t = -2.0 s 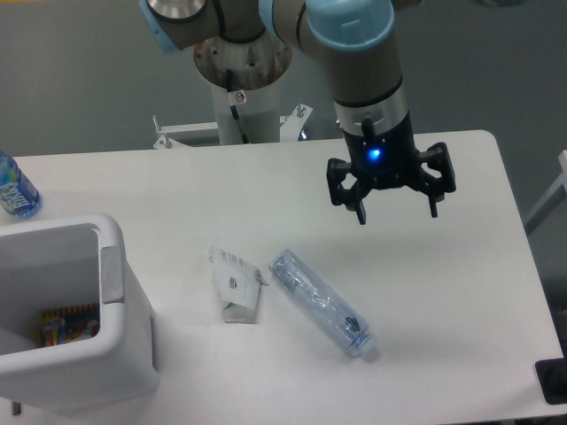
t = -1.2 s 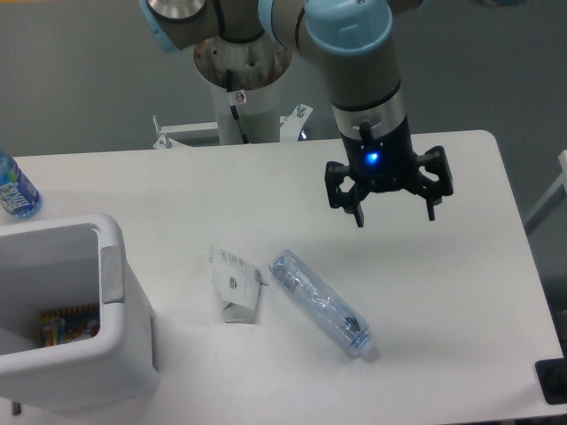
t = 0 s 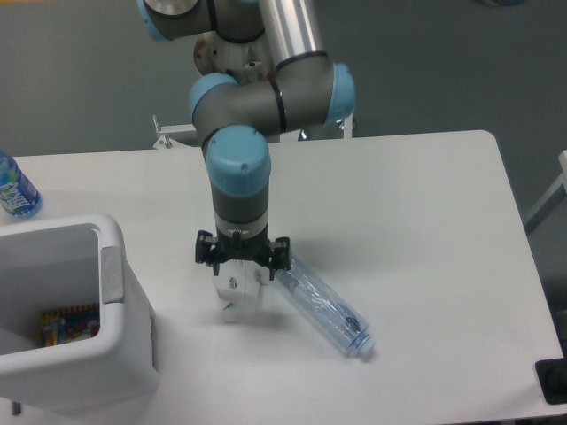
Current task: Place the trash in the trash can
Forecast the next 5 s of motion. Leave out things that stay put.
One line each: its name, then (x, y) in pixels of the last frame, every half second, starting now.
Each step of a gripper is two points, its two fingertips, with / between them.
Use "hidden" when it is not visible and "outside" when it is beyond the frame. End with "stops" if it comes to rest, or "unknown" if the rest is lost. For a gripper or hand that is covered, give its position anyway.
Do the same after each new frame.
white plastic wrapper: (237, 286) (237, 286) (237, 286) (249, 289) (242, 290) (260, 294) (264, 277) (208, 265) (84, 264) (50, 281) (65, 302)
gripper: (268, 276)/(217, 272) (252, 285)/(203, 282) (249, 291)/(209, 290) (235, 292)/(235, 292) (246, 287)/(246, 287) (267, 281)/(267, 281) (301, 255)/(301, 255) (225, 238)/(225, 238) (97, 233)/(97, 233) (51, 250)/(35, 244) (109, 268)/(26, 243)

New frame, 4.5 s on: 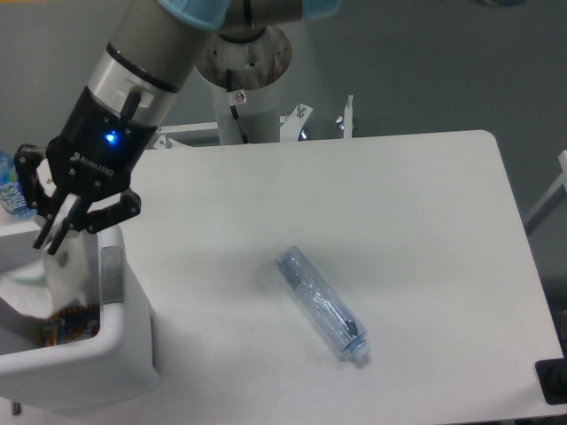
white plastic wrapper: (50, 281) (65, 302) (81, 324) stops
gripper: (51, 250)/(35, 244) (109, 268)/(26, 243) (205, 276)/(128, 267) (306, 301)/(245, 312) (372, 334)/(324, 355) (397, 344)/(354, 369) (397, 345)/(355, 370) (385, 349)/(352, 370) (380, 351)/(354, 367) (379, 350)/(356, 365) (377, 351)/(358, 363)

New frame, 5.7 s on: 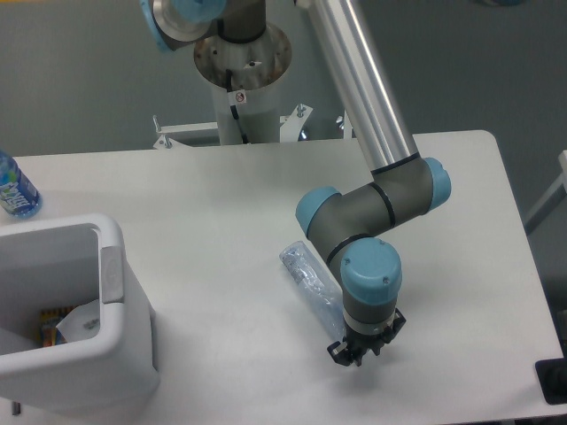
clear empty plastic bottle: (324, 298) (326, 298) (327, 298) (330, 297) (335, 295) (340, 291) (340, 289) (321, 292) (295, 273) (267, 248) (207, 226)
gripper: (374, 353)/(360, 361) (371, 355)/(362, 360) (370, 355)/(366, 358) (372, 354)/(370, 355) (378, 349)/(377, 350) (383, 342)/(382, 343) (387, 338)/(385, 339) (370, 334)/(368, 335) (349, 295)/(347, 296) (315, 260)/(312, 260) (226, 227)/(222, 227)

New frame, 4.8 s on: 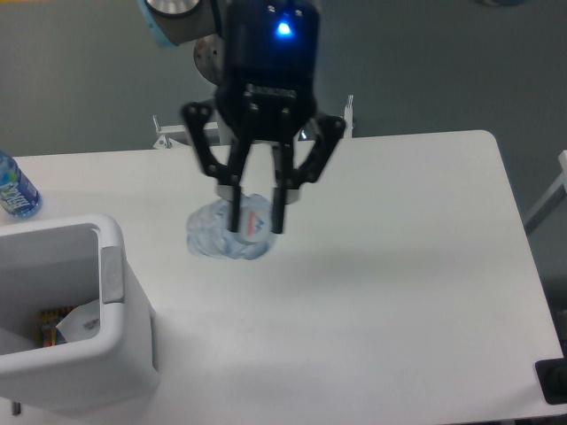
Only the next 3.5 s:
clear empty plastic bottle: (230, 228) (159, 221) (77, 237) (45, 257) (32, 280) (43, 308) (51, 329) (50, 329)
gripper: (262, 229)/(259, 229) (163, 225)/(159, 225) (57, 236)/(53, 235) outside outside (1, 337)/(1, 337) (48, 321)/outside (227, 286)/(145, 292)

